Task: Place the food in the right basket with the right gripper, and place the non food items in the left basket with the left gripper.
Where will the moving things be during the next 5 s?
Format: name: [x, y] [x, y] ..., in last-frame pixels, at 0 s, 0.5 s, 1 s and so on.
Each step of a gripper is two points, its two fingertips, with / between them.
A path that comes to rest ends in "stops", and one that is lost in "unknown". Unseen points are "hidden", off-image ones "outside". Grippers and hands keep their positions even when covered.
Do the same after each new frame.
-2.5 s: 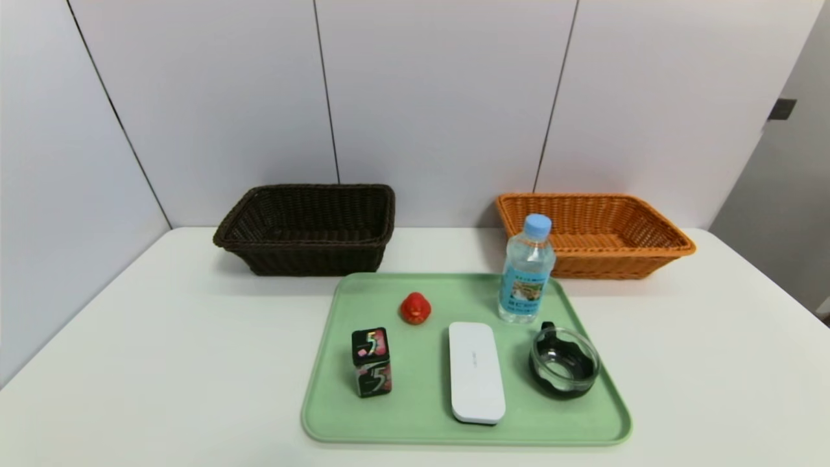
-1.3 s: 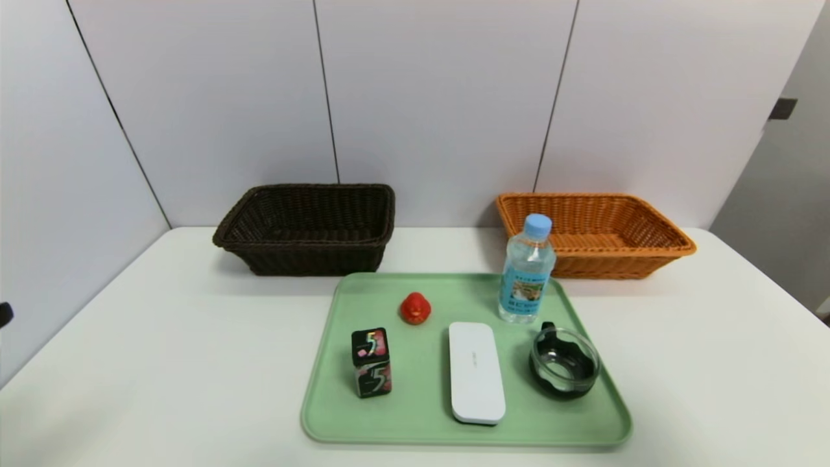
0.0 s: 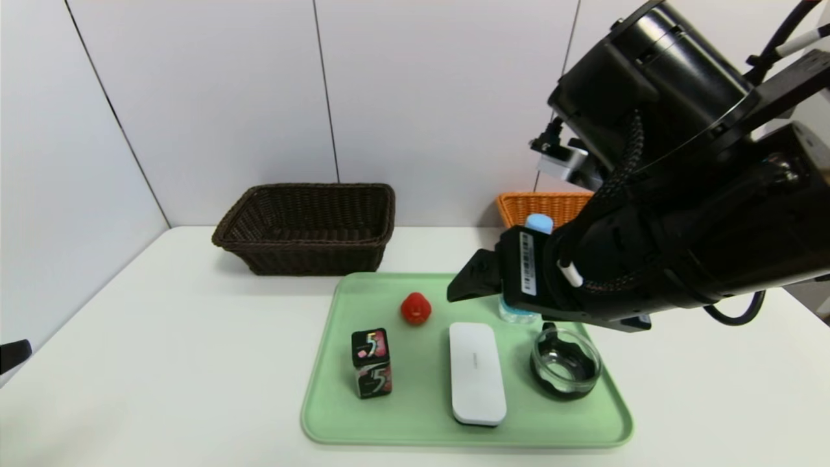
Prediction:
black chewing gum box: [372, 362] [372, 362] hidden hidden [372, 362] [372, 362] [372, 362] [369, 352] [418, 232] [521, 125] [586, 170]
robot's left gripper: outside/[24, 342] outside/[18, 363] outside/[4, 386] outside/[1, 392] outside/[5, 404] outside/[9, 406] outside/[16, 411] outside/[26, 420] outside/[39, 427] outside/[49, 422] outside/[64, 397]
robot's right gripper: [455, 298]/[545, 313] [361, 332]/[461, 338] [322, 358]/[423, 350] [315, 372]/[409, 355] [325, 355]/[406, 341] [339, 357]/[413, 343] [353, 357]/[401, 348] [353, 347]/[386, 343] [385, 206]/[416, 211] [534, 82]/[557, 91] [592, 156]/[614, 162]

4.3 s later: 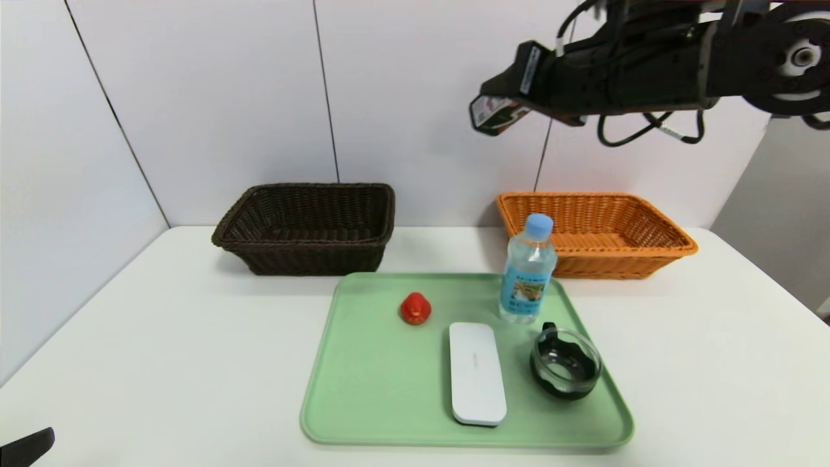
black chewing gum box: [499, 110] [564, 155] [598, 198] [587, 224] [581, 223] [580, 223] [580, 223] [580, 223] [580, 223] hidden hidden
robot's left gripper: outside/[47, 429] outside/[58, 408] outside/[71, 393] outside/[75, 392] outside/[76, 396] outside/[75, 399] [11, 340]/[96, 339] [171, 197]/[253, 185] [383, 243]/[471, 238] [478, 294]/[563, 296] [492, 322]/[575, 336]
robot's right gripper: [484, 92]/[507, 101] [587, 134]/[608, 141] [589, 190]/[610, 195] [576, 211]/[605, 216] [573, 176]/[616, 184] [600, 153]/[658, 166] [644, 294]/[713, 297] [698, 333]/[775, 343] [704, 342]/[782, 354] [709, 372]/[788, 383] [715, 391]/[795, 401]

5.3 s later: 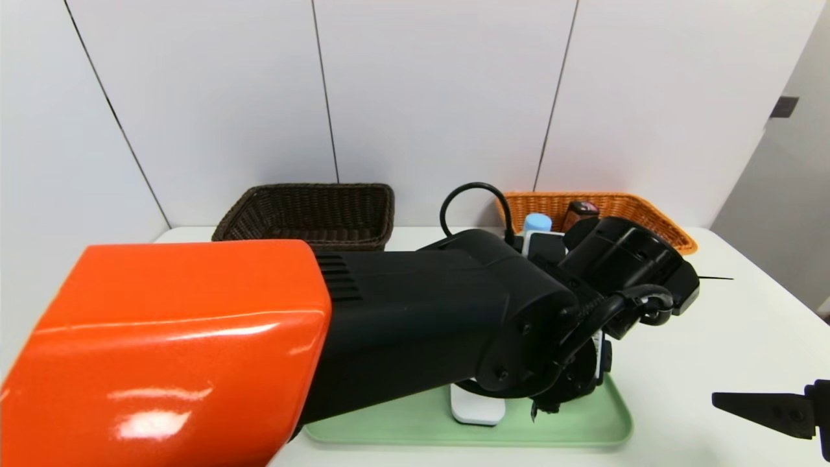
glass cup with black handle: hidden hidden hidden hidden hidden hidden [578, 366] [616, 342] [661, 223] [481, 73] [308, 119]
robot's left gripper: [497, 327]/[579, 344] [500, 332]/[579, 353] [502, 336]/[580, 359] [503, 339]/[579, 362] [505, 337]/[582, 359] [523, 343]/[561, 354] [541, 350]/[545, 351] [564, 328]/[568, 329] [611, 230]/[617, 229] [412, 51]/[415, 47] [282, 138]/[284, 136]
robot's right gripper: [719, 401]/[799, 409] [721, 410]/[802, 418] [723, 419]/[804, 426] [724, 421]/[804, 428] [724, 422]/[804, 429] [725, 424]/[806, 431] [726, 424]/[806, 430] [725, 433]/[805, 438] [724, 429]/[803, 435] [722, 426]/[801, 432] [710, 415]/[785, 421]

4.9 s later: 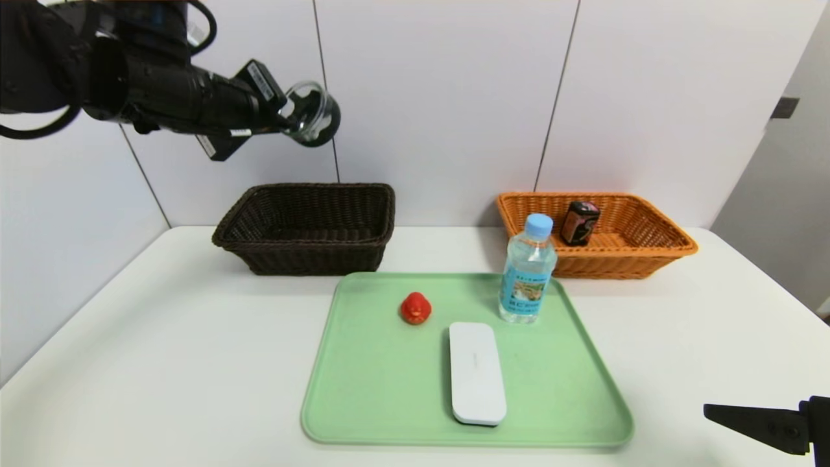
glass cup with black handle: [309, 114] [305, 154] [302, 195] [305, 211] [311, 236] [316, 237] hidden hidden hidden [316, 237] [316, 237]
robot's left gripper: [287, 121]/[289, 119] [277, 189]/[279, 187] [285, 202]/[286, 201] [287, 217]/[290, 215] [271, 215]/[298, 197] [296, 168]/[348, 144] [357, 230]/[427, 218] [344, 285]/[419, 281] [310, 301]/[389, 298] [304, 295]/[383, 290] [303, 291]/[381, 286]
robot's right gripper: [710, 413]/[785, 420] [710, 420]/[786, 426] [710, 424]/[786, 430] [710, 426]/[786, 432] [713, 426]/[789, 432] [711, 422]/[785, 427] [676, 376]/[738, 362] [599, 332]/[664, 314] [532, 326]/[602, 310] [504, 313]/[572, 301] [506, 291]/[571, 285]

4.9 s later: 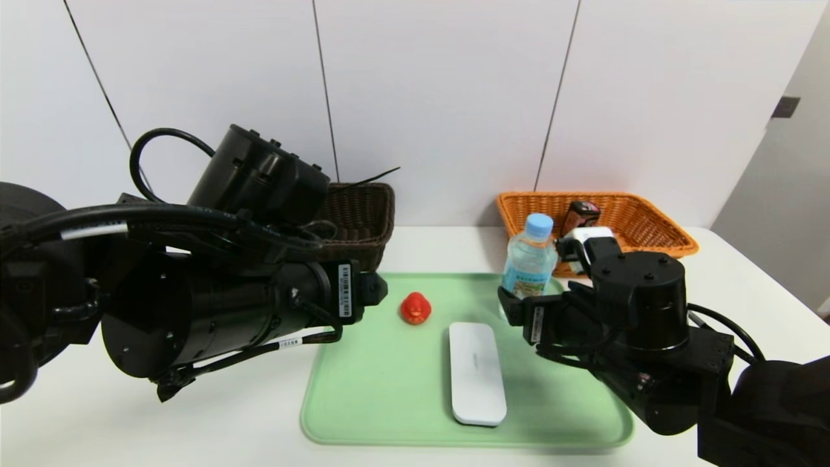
water bottle with blue cap: [527, 270] [527, 270] [527, 270] [525, 270] [524, 270] [562, 233] [606, 191] [603, 158] [581, 166] [563, 183] [550, 195]
robot's left gripper: [303, 292]/[381, 286] [305, 289]/[383, 283] [301, 285]/[379, 277] [300, 283]/[376, 276] [296, 284]/[372, 277] stops
robot's right gripper: [507, 294]/[572, 287] [495, 276]/[558, 273] [492, 271]/[552, 270] [496, 274]/[538, 273] [502, 274]/[530, 273] [512, 265]/[542, 264] [558, 216]/[590, 215] [580, 155]/[607, 156] [555, 178]/[579, 179] [540, 197]/[562, 198] [533, 206]/[561, 206]

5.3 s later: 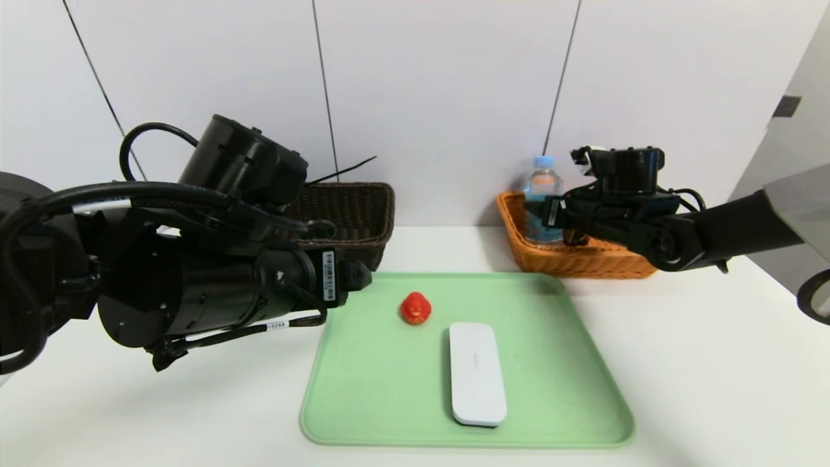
water bottle with blue cap: [543, 201] [528, 206] stops
flat white case: [476, 374] [476, 374] [476, 374] [476, 374] [476, 374] [476, 374] [476, 374] [476, 374] [477, 362] [431, 288] [355, 176]
robot's left gripper: [291, 283]/[366, 276] [291, 256]/[366, 247] [338, 237]/[424, 227] [430, 307]/[523, 302] [447, 346]/[532, 349] [444, 354]/[520, 361] [444, 358]/[519, 368] [457, 363]/[499, 368] [456, 357]/[498, 362] [470, 310]/[517, 309] [369, 163]/[406, 144]
robot's right gripper: [531, 205]/[566, 206] [549, 154]/[598, 157] [615, 148]/[678, 154] [657, 210]/[728, 221] [672, 288]/[746, 297] [683, 313]/[756, 323] [684, 318]/[757, 328] [689, 321]/[761, 330] [696, 322]/[768, 329] [700, 328]/[771, 334] [690, 329]/[761, 335]

